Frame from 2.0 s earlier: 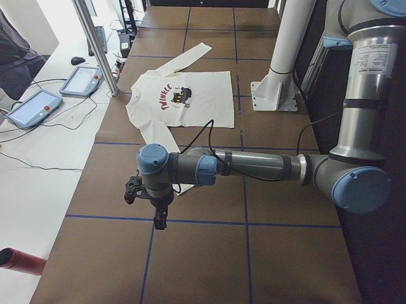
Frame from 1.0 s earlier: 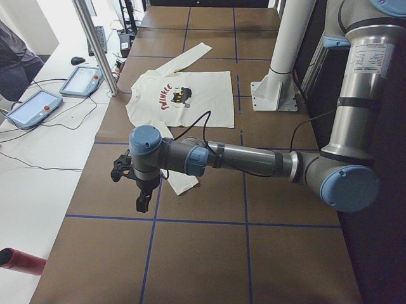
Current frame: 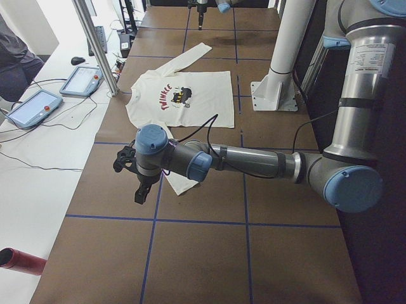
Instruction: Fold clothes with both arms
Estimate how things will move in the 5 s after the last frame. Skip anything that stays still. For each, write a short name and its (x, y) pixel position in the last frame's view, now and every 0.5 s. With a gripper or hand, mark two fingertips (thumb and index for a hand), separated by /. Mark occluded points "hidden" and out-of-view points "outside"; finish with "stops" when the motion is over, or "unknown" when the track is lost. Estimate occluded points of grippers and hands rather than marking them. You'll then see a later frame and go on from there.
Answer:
robot's right gripper: (200, 31)/(201, 26) (206, 42)/(206, 37) (207, 47)/(207, 41) (206, 48)/(206, 42) (206, 49)/(206, 43) (206, 49)/(207, 45) (206, 46)/(206, 46) (197, 43)/(197, 43) (179, 43)/(179, 43) (155, 56)/(155, 56) (173, 91)/(173, 91)

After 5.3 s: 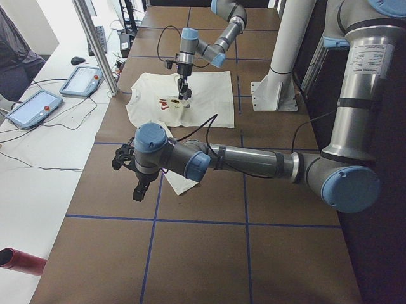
robot's left gripper: (141, 197)/(152, 177) (142, 197)/(152, 177) (153, 180)/(156, 161) (177, 180)/(174, 163) (190, 193)/(185, 176) (191, 194)/(186, 178) (189, 194)/(184, 179) (187, 192)/(184, 182) (185, 186)/(185, 184) (182, 173)/(182, 173) (168, 140)/(168, 139)
robot's right gripper: (180, 100)/(180, 100) (180, 104)/(178, 100) (172, 88)/(173, 81) (172, 62)/(174, 55) (176, 44)/(176, 37) (176, 41)/(176, 35) (176, 41)/(176, 34) (176, 41)/(176, 34) (177, 41)/(176, 35) (178, 40)/(177, 33) (182, 34)/(182, 27)

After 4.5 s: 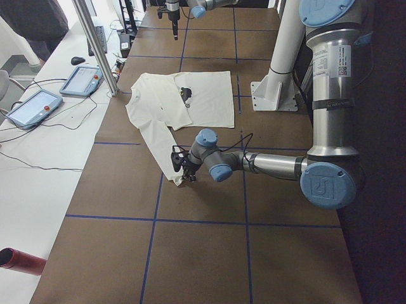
cream long-sleeve shirt: (176, 110) (176, 106) (177, 102) (179, 97) stops
robot's left gripper: (183, 174)/(183, 174) (169, 141)/(169, 141) (161, 87)/(161, 86) (168, 54)/(168, 54) (181, 64)/(179, 59) (187, 71)/(185, 59) (190, 82)/(190, 70) (195, 101)/(197, 89) stops
robot's right gripper: (177, 40)/(177, 33) (181, 34)/(182, 28) (186, 30)/(186, 24) (186, 29)/(187, 23) (186, 29)/(186, 23) (187, 31)/(188, 25) (199, 49)/(200, 43) (215, 67)/(217, 61) (224, 73)/(226, 66) (226, 75)/(228, 68) (228, 75)/(229, 70)

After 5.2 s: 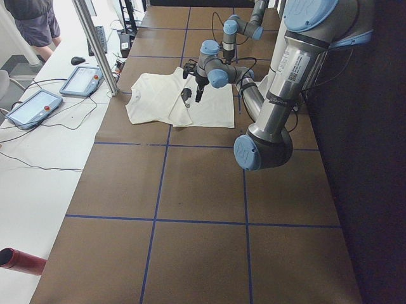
cream long-sleeve shirt: (181, 99) (181, 99) (181, 99) (181, 99) (181, 99) (181, 99) (181, 99) (181, 99) (182, 99) (190, 96) (198, 94)
robot's left gripper: (197, 102)/(200, 90) (197, 103)/(200, 91) (208, 115)/(207, 102) (226, 126)/(222, 115) (232, 128)/(228, 119) (232, 128)/(228, 120) (232, 129)/(229, 122) (231, 128)/(230, 124) (232, 123)/(231, 123) (236, 112)/(236, 112) (253, 99)/(253, 99)
robot's right gripper: (228, 75)/(228, 72) (228, 73)/(228, 73) (228, 71)/(228, 71) (227, 71)/(227, 70) (226, 70)/(226, 70) (225, 70)/(225, 70) (225, 70)/(225, 70) (225, 70)/(225, 70) (225, 69)/(225, 69) (230, 58)/(230, 57) (244, 53)/(244, 52)

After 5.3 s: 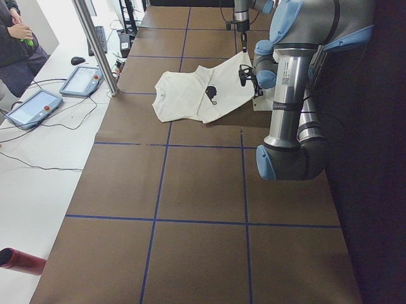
cream long-sleeve shirt: (202, 92) (197, 94) (191, 95) (186, 96) (183, 96) (180, 97) stops
hand on the left: (27, 27)/(32, 33) (21, 30)/(27, 36) (16, 34)/(22, 39) (13, 36)/(18, 42) (14, 38)/(19, 43) (15, 39)/(21, 45) (15, 41)/(22, 46) (16, 43)/(22, 48) (17, 45)/(23, 50) stops
robot's left gripper: (256, 96)/(256, 96) (242, 96)/(242, 95) (215, 99)/(214, 98) (190, 105)/(190, 105) (169, 115)/(169, 115) (163, 122)/(163, 122) (161, 119)/(161, 119) (162, 120)/(161, 115) (160, 121)/(159, 108) (161, 117)/(161, 104) (162, 116)/(161, 103)
robot's right gripper: (245, 53)/(245, 53) (226, 54)/(226, 54) (204, 56)/(204, 56) (188, 56)/(189, 56) (172, 62)/(172, 62) (162, 63)/(162, 63) (160, 63)/(160, 63) (161, 66)/(164, 64) (168, 65)/(173, 61) (191, 69)/(193, 65) (195, 74)/(197, 70)

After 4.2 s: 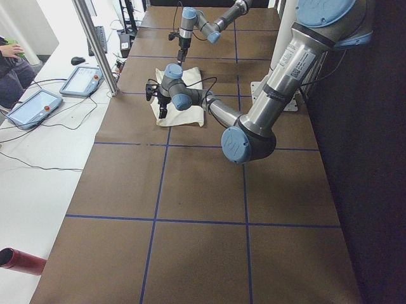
cream long-sleeve shirt: (178, 97) (178, 97) (178, 97) (189, 91) (201, 83) (210, 79) (212, 79) (212, 79) (212, 79) (208, 81) (197, 87)
hand on the left: (17, 46)/(23, 51) (17, 46)/(23, 52) (17, 47)/(23, 54) (17, 48)/(23, 54) (17, 48)/(23, 54) (17, 49)/(23, 55) (17, 51)/(23, 56) (17, 51)/(23, 57) (17, 51)/(23, 57) (16, 53)/(21, 59) (14, 59)/(19, 65)
robot's left gripper: (160, 118)/(160, 105) (162, 116)/(161, 103) (162, 116)/(161, 102) (163, 114)/(162, 100) (164, 111)/(164, 97) (169, 108)/(169, 94) (197, 107)/(193, 96) (211, 109)/(206, 100) (212, 105)/(210, 101) (202, 104)/(202, 103) (170, 108)/(170, 108)
robot's right gripper: (180, 67)/(183, 63) (194, 72)/(196, 67) (195, 72)/(195, 71) (200, 69)/(200, 69) (235, 62)/(235, 62) (244, 59)/(244, 57) (220, 48)/(221, 47) (212, 45)/(214, 44) (211, 45)/(213, 44) stops

